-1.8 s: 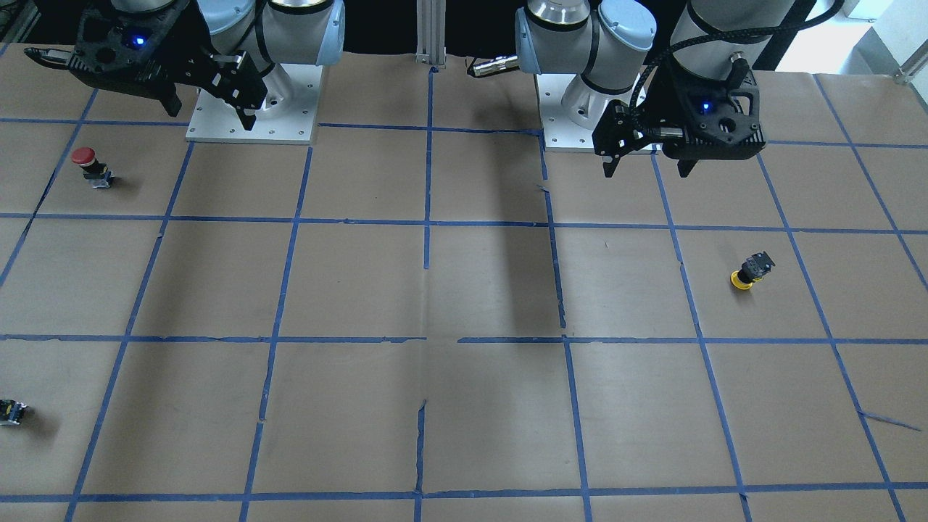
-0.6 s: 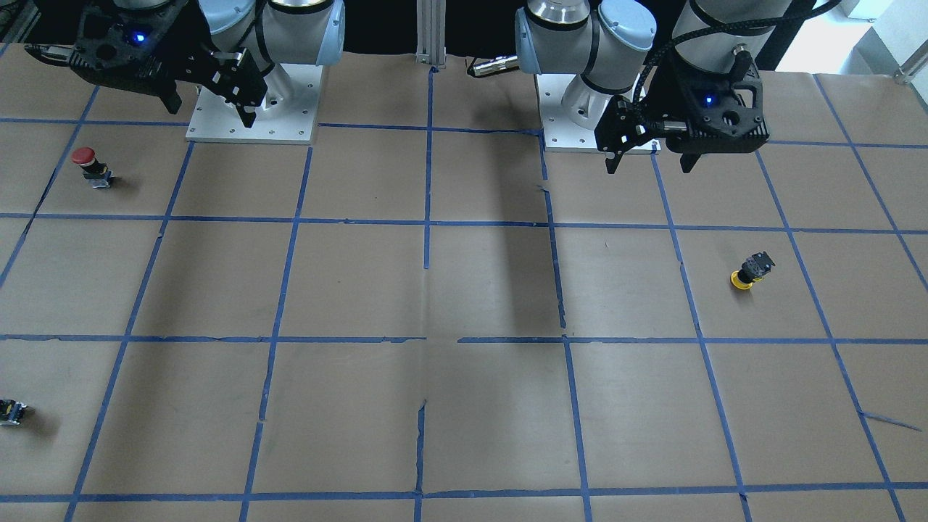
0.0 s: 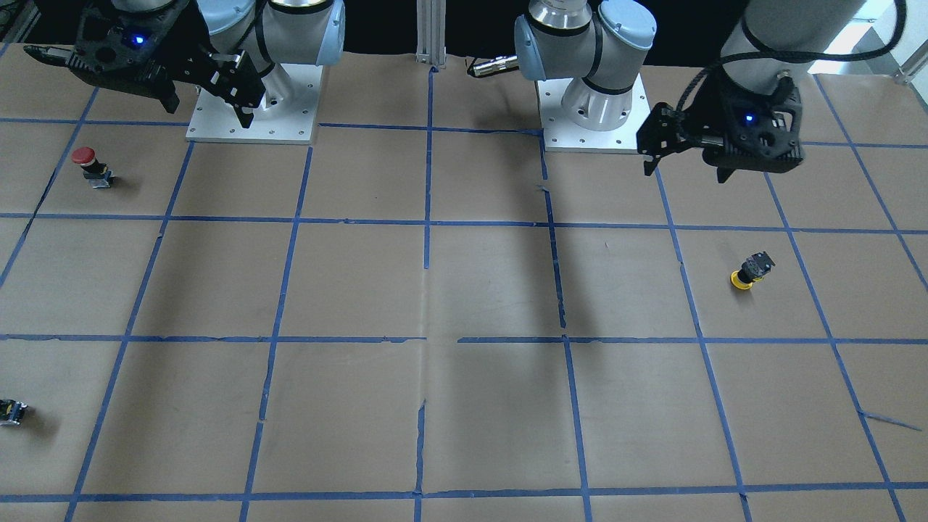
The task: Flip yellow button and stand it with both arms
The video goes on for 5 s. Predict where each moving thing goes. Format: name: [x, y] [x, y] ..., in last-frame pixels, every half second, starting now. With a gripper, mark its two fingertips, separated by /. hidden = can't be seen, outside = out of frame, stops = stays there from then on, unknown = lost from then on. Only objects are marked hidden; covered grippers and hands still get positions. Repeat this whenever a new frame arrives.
yellow push button: [751, 271] [751, 271] [751, 271] [751, 271] [751, 271] [749, 270] [744, 268] [680, 243] [608, 214] [551, 176] [495, 138]
robot's left gripper: [737, 181]/[671, 172] [806, 211]/[743, 187] [838, 248]/[789, 212] [805, 267]/[767, 230] [780, 279]/[745, 243] [773, 278]/[745, 247] [759, 269]/[745, 252] [727, 259]/[711, 242] [626, 214]/[612, 195] [521, 160]/[513, 135] [458, 111]/[455, 78]
robot's right gripper: [247, 126]/[179, 113] [251, 126]/[184, 114] [258, 127]/[192, 116] [271, 128]/[207, 120] [269, 126]/[205, 118] [270, 124]/[207, 115] [274, 121]/[210, 112] [282, 120]/[223, 107] [338, 130]/[301, 107] [374, 146]/[351, 118] [400, 119]/[386, 89]

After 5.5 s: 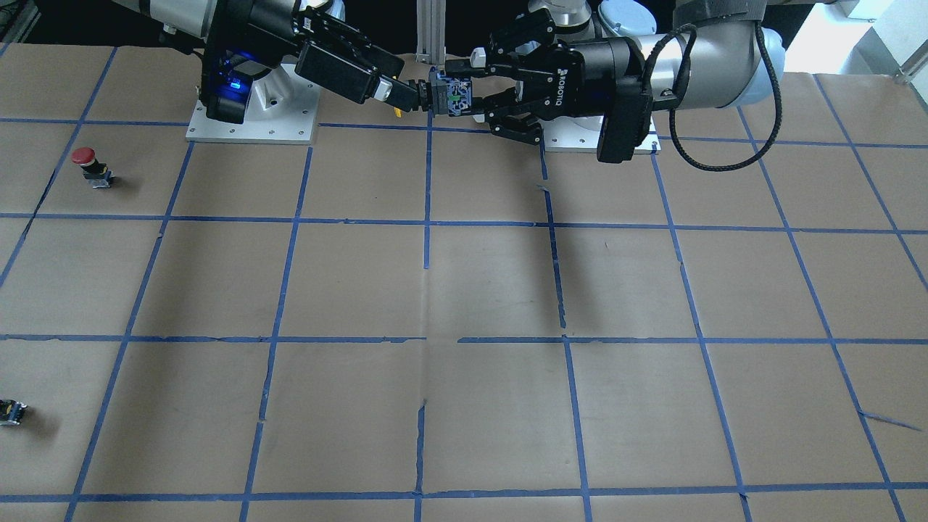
yellow push button: [434, 96] [434, 96] [434, 96] [433, 96] [432, 96] [431, 96] [383, 126] [291, 179] [226, 203] [167, 217] [109, 231]
robot's left gripper: [447, 107]/[445, 74] [447, 110]/[446, 77] [447, 107]/[445, 74] [447, 106]/[445, 73] [447, 106]/[445, 73] [454, 117]/[451, 58] [463, 124]/[456, 51] [505, 160]/[478, 106] [561, 187]/[520, 150] [603, 194]/[555, 164] [629, 196]/[575, 174]
robot's right gripper: [412, 100]/[400, 71] [414, 103]/[403, 76] [415, 106]/[407, 84] [415, 106]/[408, 87] [415, 104]/[410, 90] [414, 105]/[409, 91] [376, 134]/[372, 119] [279, 192]/[271, 182] [226, 210]/[205, 210] [158, 239]/[133, 246] [108, 244]/[82, 257]

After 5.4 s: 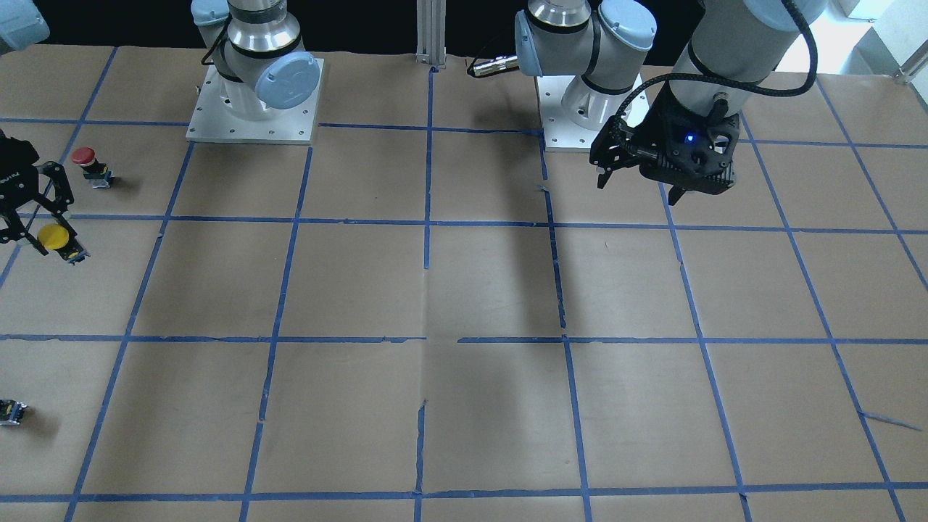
yellow push button: [61, 242] [56, 251] [50, 260] [50, 270] [53, 274] stops
robot's left gripper: [665, 198]/[602, 183] [673, 188]/[603, 182] [648, 168]/[582, 164] [647, 202]/[581, 198] [668, 230]/[598, 227] [671, 205]/[599, 198] [672, 182]/[599, 174] [667, 184]/[595, 175] [653, 175]/[582, 165] [650, 170]/[580, 159] [652, 165]/[580, 153]
robot's right gripper: [77, 240]/[52, 256] [71, 255]/[51, 272] [59, 254]/[41, 271] [61, 266]/[42, 283] [64, 268]/[46, 285] [69, 265]/[43, 288] [59, 241]/[9, 278] [57, 201]/outside [118, 173]/[56, 184] [170, 152]/[112, 149] [223, 143]/[161, 138]

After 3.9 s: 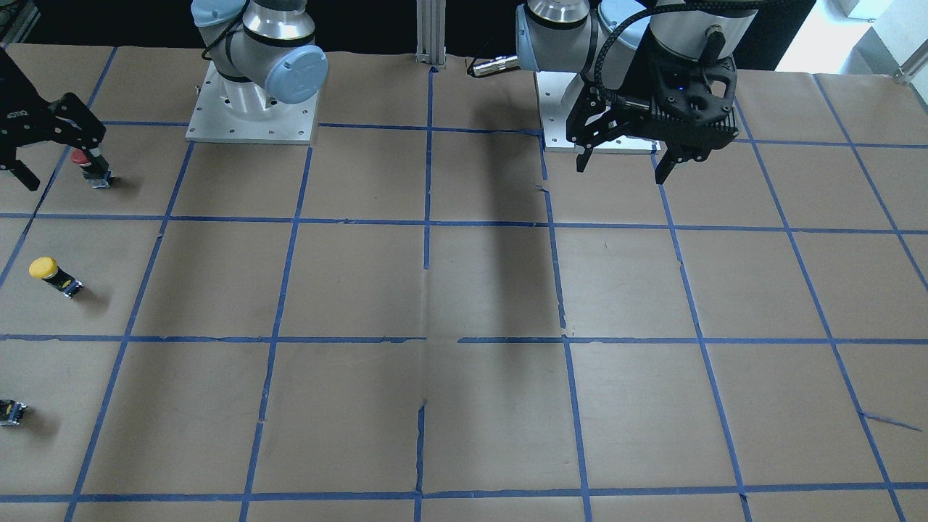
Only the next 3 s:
robot's left gripper: [655, 180]/[584, 170] [650, 171]/[580, 160] [651, 166]/[580, 155] [652, 160]/[580, 148] [656, 154]/[583, 142] [652, 154]/[580, 142] [659, 158]/[587, 147]
robot's right gripper: [103, 177]/[39, 194] [160, 156]/[102, 154] [207, 146]/[146, 141] [257, 122]/[190, 116] [265, 118]/[199, 112] [261, 129]/[195, 122] [260, 129]/[193, 122]

